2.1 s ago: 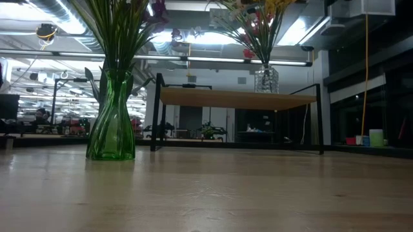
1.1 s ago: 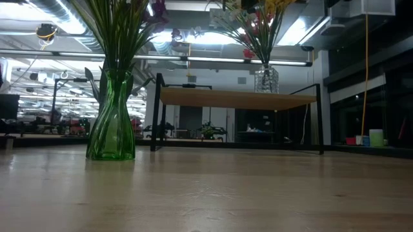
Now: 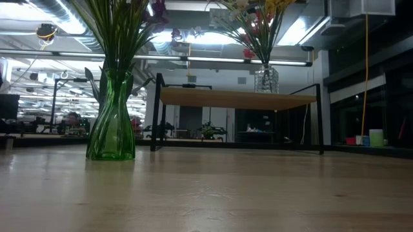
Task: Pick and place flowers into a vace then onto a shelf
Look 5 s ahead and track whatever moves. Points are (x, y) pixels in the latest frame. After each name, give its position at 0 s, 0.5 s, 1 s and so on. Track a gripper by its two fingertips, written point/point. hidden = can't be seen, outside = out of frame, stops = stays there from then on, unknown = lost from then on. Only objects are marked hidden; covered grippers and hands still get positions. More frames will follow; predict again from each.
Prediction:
robot's left gripper: outside outside outside outside outside outside outside outside outside (130, 17)/(131, 17) (130, 32)/(130, 32)
robot's right gripper: outside outside outside outside outside outside outside outside outside/(253, 0) stops

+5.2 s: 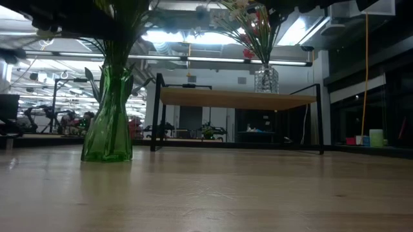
green glass vase: (110, 118) (109, 118) (108, 117) (107, 117) (105, 117) (102, 117) stops
robot's left gripper: (128, 37)/(128, 37) (124, 50)/(124, 50) (122, 49)/(125, 48) (117, 35)/(121, 33) (119, 30)/(121, 30) (115, 46)/(115, 46) (114, 36)/(116, 37) (108, 34)/(110, 35) (101, 17)/(99, 19) (77, 4)/outside outside

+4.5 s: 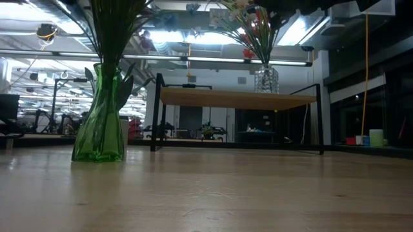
robot's left gripper: (77, 4)/outside outside outside outside outside (12, 33)/(12, 33) (36, 57)/(36, 57) (43, 71)/(43, 71) (56, 61)/(55, 57) (71, 78)/(74, 75) (86, 79)/(88, 77)

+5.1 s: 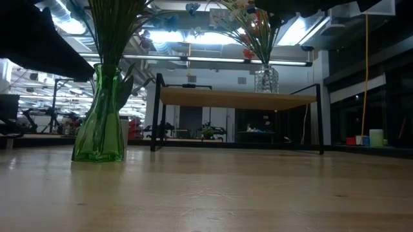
green glass vase: (101, 117) (101, 117) (105, 116) (108, 115) (125, 89) (145, 57) (165, 24) (173, 38) (182, 51) (189, 66) (188, 70)
purple and blue flower bouquet: (114, 34) (114, 34) (116, 33) (119, 32) (133, 23) (150, 12) (168, 1) (176, 4) (184, 7) (192, 13) (195, 17)
robot's left gripper: (89, 78)/(93, 75) (104, 82)/(110, 80) (112, 84)/(121, 83) (120, 91)/(126, 91) (121, 89)/(127, 89) (132, 43)/(139, 40) outside (194, 12)/(199, 8) (190, 26)/(196, 24) (189, 49)/(195, 47) (190, 56)/(196, 55)
robot's right gripper: (255, 6)/(255, 6) (255, 6)/(255, 6) (255, 6)/(255, 6) (255, 6)/(255, 6) (257, 9)/(256, 9) (258, 12)/(258, 13) (257, 15)/(257, 15) (280, 35)/(280, 35) (286, 46)/(286, 46) (286, 47)/(286, 47) (288, 51)/(287, 51)

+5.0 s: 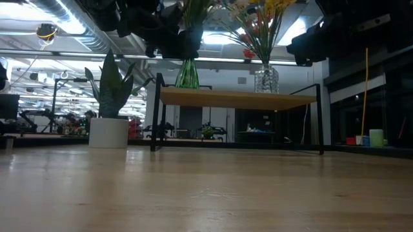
robot's left gripper: (190, 56)/(196, 55) (185, 61)/(192, 60) (188, 60)/(196, 59) (188, 59)/(199, 57) (183, 49)/(196, 47) (173, 43)/(186, 46) (180, 29)/(189, 27) (162, 38)/(163, 36) (128, 46)/(128, 46) (121, 46)/(121, 46) (122, 56)/(122, 56)
robot's right gripper: (288, 51)/(287, 51) (288, 52)/(288, 52) (288, 52)/(288, 52) (288, 53)/(288, 53) (288, 53)/(288, 53) (288, 53)/(288, 53) (288, 53)/(288, 53) (286, 47)/(286, 47) (280, 31)/(280, 31) (310, 14)/(310, 14) (333, 36)/(333, 36)

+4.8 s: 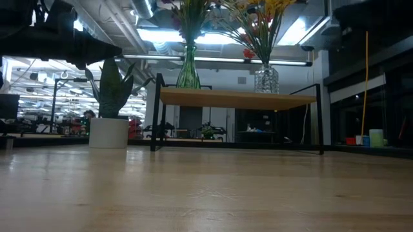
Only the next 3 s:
robot's left gripper: (121, 51)/(121, 51) (121, 66)/(121, 66) stops
robot's right gripper: (333, 12)/(333, 12) (335, 45)/(335, 45) (333, 42)/(333, 42) (330, 46)/(330, 46) (330, 46)/(330, 46) (340, 38)/(339, 38) (339, 38)/(339, 38)

